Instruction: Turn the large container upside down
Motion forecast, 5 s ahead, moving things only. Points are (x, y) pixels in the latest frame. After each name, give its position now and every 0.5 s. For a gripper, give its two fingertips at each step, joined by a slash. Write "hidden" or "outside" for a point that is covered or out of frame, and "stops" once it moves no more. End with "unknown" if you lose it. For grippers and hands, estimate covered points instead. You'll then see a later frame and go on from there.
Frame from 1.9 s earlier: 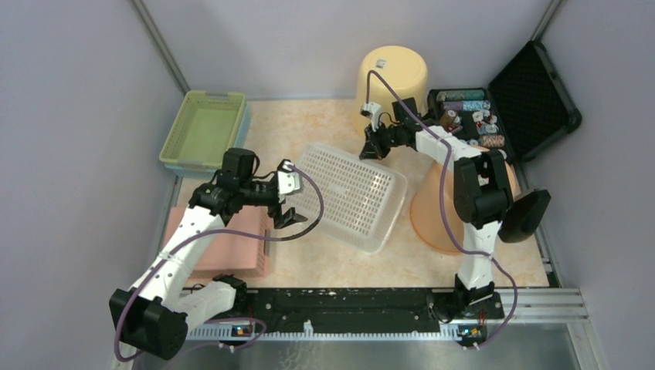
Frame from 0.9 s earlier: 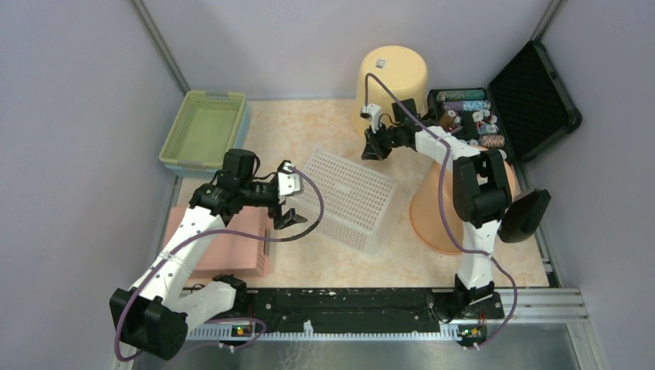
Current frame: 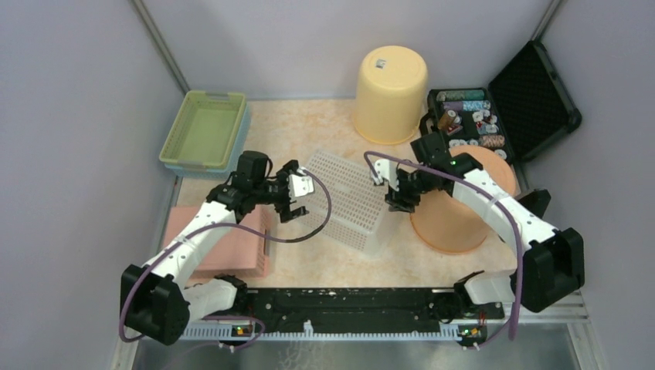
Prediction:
white perforated basket: (345, 199) (345, 199) (336, 185) (318, 177) (306, 166) (296, 155) (293, 142) (293, 139) (293, 138) (298, 128) (300, 125)
robot's left gripper: (304, 182)/(309, 211) (303, 184)/(308, 212) (291, 171)/(302, 197) (286, 171)/(298, 196) (278, 167)/(292, 191) (275, 152)/(291, 173) (274, 140)/(291, 160) (265, 132)/(283, 154) (258, 139)/(273, 160) (263, 124)/(278, 144) (231, 103)/(256, 119)
robot's right gripper: (389, 209)/(389, 193) (389, 217)/(389, 201) (374, 197)/(377, 181) (359, 187)/(364, 172) (347, 173)/(353, 159) (343, 159)/(350, 145) (349, 151)/(357, 137) (363, 169)/(370, 150) (367, 190)/(370, 168) stops

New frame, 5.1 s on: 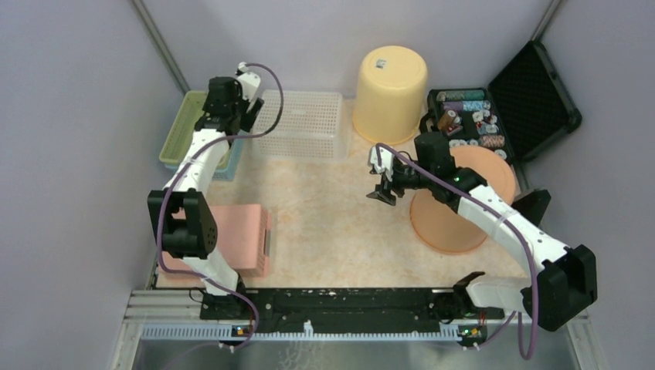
green basket: (204, 131) (204, 131) (204, 131) (203, 130) (200, 128) (200, 112) (221, 91) (277, 100) (334, 145) (357, 196) (357, 210)
light blue basket: (208, 138) (208, 138) (208, 138) (207, 137) (205, 136) (206, 121) (228, 101) (283, 111) (336, 154) (355, 206) (355, 217)
robot's left gripper: (218, 104)/(245, 117) (220, 132)/(245, 140) (225, 143)/(242, 148) (231, 146)/(233, 147) (231, 146)/(233, 146) (223, 128)/(225, 128) (247, 124)/(249, 125) (290, 147)/(291, 149) (323, 194)/(323, 195) (336, 232)/(336, 234) (340, 237)/(338, 245)
robot's right gripper: (367, 194)/(370, 173) (367, 195)/(370, 173) (367, 194)/(370, 173) (367, 194)/(370, 173) (367, 194)/(370, 173) (367, 194)/(370, 172) (370, 198)/(373, 163) (393, 154)/(408, 111) (394, 144)/(413, 102) (384, 139)/(402, 101) (382, 151)/(399, 115)

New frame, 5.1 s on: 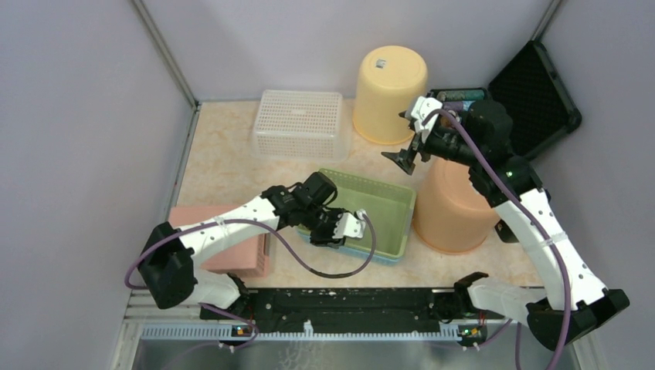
white perforated basket: (300, 125) (300, 125) (300, 125) (300, 125) (294, 123) (276, 122) (256, 122) (248, 122) (242, 123) stops
robot's left gripper: (341, 236)/(338, 248) (357, 206)/(349, 238) (335, 135)/(350, 161) (328, 112)/(348, 130) (317, 111)/(339, 125) (291, 113)/(314, 121) (274, 113)/(297, 122) (260, 113)/(284, 120) (257, 112)/(281, 120) (257, 102)/(281, 118) (258, 183)/(265, 214)
robot's right gripper: (382, 151)/(399, 115) (384, 150)/(402, 114) (386, 157)/(403, 121) (390, 165)/(408, 131) (389, 167)/(407, 132) stops

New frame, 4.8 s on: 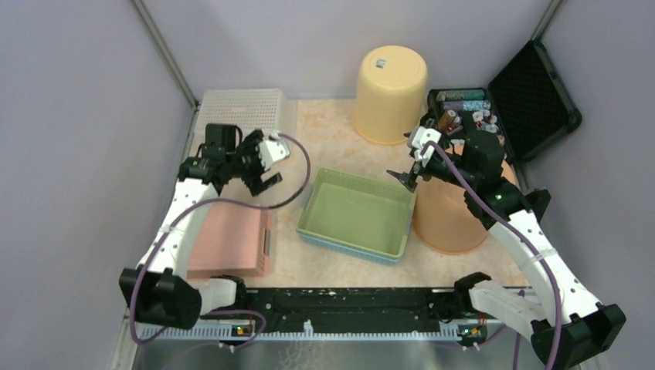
pink basket: (216, 240) (216, 240) (216, 240) (216, 232) (221, 220) (227, 212) (229, 209) (229, 208) (232, 211) stops
robot's left gripper: (261, 155)/(274, 183) (248, 217)/(252, 249) (247, 238)/(248, 269) (248, 219)/(255, 247) (250, 195)/(267, 215) (256, 179)/(277, 192) (240, 162)/(265, 177) (189, 166)/(217, 169) (177, 176)/(206, 180) (165, 177)/(196, 184) (235, 163)/(254, 186)

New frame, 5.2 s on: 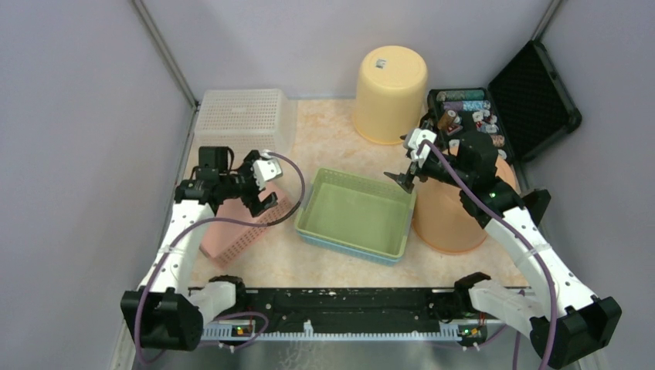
pink basket: (235, 213) (235, 213) (230, 213) (223, 212) (219, 209) (216, 207) (215, 207) (212, 207) stops
robot's left gripper: (265, 176)/(277, 202) (280, 188)/(286, 214) (276, 182)/(284, 204) (269, 175)/(277, 187) (257, 162)/(267, 170) (257, 149)/(277, 166) (264, 183)/(277, 200) (264, 186)/(275, 203) (257, 179)/(271, 192) (249, 167)/(265, 179) (261, 155)/(277, 167)

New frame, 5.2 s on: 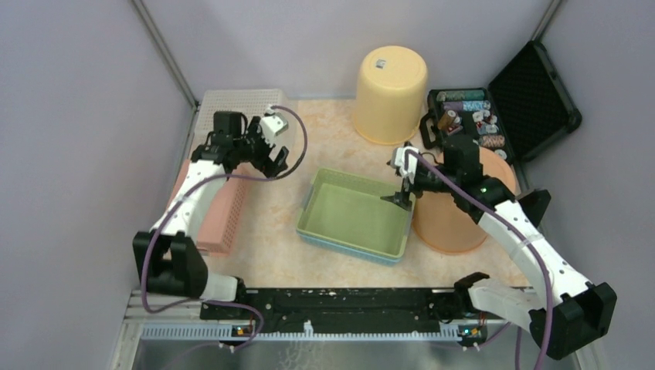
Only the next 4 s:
green basket: (357, 214) (356, 214) (354, 214) (346, 212) (335, 211) (332, 211) (332, 211) (333, 209) (334, 206)
light blue basket: (355, 220) (354, 220) (353, 220) (345, 219) (335, 217) stops
robot's left gripper: (270, 146)/(287, 166) (278, 172)/(291, 195) (269, 166)/(286, 188) (262, 164)/(280, 184) (261, 164)/(278, 184) (257, 162)/(275, 182) stops
robot's right gripper: (380, 197)/(386, 165) (366, 240)/(360, 218) (357, 251)/(352, 234) (351, 252)/(349, 243) (342, 242)/(342, 241) (336, 239)/(336, 237) (337, 236)/(336, 235) (338, 227)/(338, 225) (339, 220)/(339, 219)

